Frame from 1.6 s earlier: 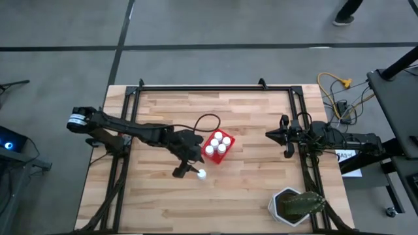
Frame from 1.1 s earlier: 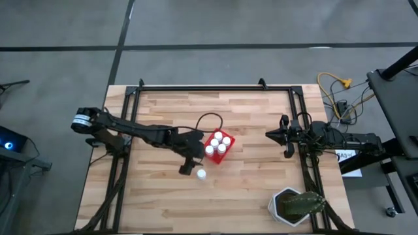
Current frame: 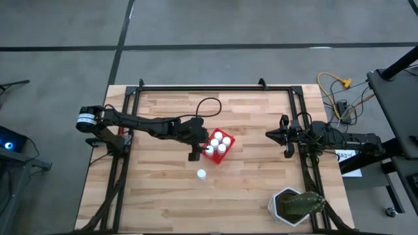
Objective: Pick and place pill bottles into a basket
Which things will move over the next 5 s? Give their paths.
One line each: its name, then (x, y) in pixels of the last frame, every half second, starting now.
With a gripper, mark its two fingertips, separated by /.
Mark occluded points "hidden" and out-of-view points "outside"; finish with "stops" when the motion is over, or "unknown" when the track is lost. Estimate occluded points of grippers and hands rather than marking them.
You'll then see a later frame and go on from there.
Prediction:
robot's left gripper: (209, 140)/(209, 148) (210, 144)/(209, 152) (210, 144)/(209, 152) (210, 145)/(209, 153) (210, 146)/(209, 154) (210, 147)/(209, 154) (212, 146)/(211, 154) (212, 149)/(211, 155) (212, 150)/(211, 156) stops

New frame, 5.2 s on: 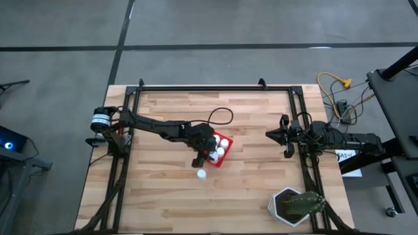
robot's left gripper: (216, 153)/(214, 159) (217, 153)/(215, 159) (218, 156)/(216, 162) (219, 155)/(216, 163) (219, 155)/(216, 163) (219, 154)/(216, 163) (218, 152)/(216, 159) (209, 154)/(209, 155) (207, 156)/(207, 156) stops

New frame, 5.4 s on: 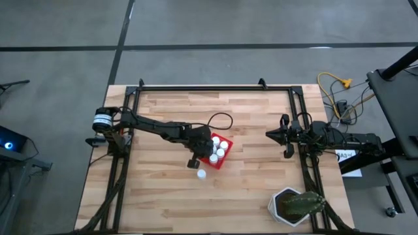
robot's left gripper: (209, 157)/(209, 157) (211, 158)/(211, 158) (212, 157)/(212, 158) (213, 158)/(212, 158) (211, 156)/(211, 156) (203, 151)/(203, 151) (199, 148)/(196, 155) (195, 165)/(188, 176) (197, 164)/(192, 175) (205, 167)/(199, 179) (205, 169)/(200, 180)

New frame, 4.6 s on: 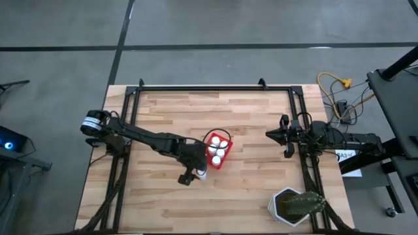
white pill bottle: (202, 175) (202, 175) (202, 175) (203, 172) (205, 163) (207, 156) stops
robot's left gripper: (205, 167)/(200, 179) (206, 169)/(201, 180) (206, 170)/(202, 180) (204, 174)/(202, 180) (211, 160)/(208, 166) (210, 150)/(208, 156) (210, 151)/(208, 156) (211, 154)/(208, 159) (211, 154)/(209, 160) stops

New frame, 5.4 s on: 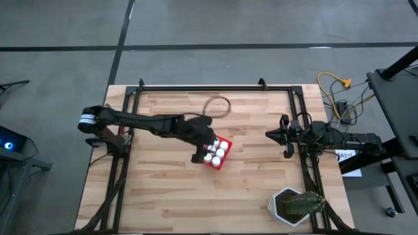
robot's left gripper: (217, 141)/(215, 152) (207, 134)/(207, 136) (186, 134)/(186, 134) (173, 134)/(173, 134) (171, 138)/(171, 138) stops

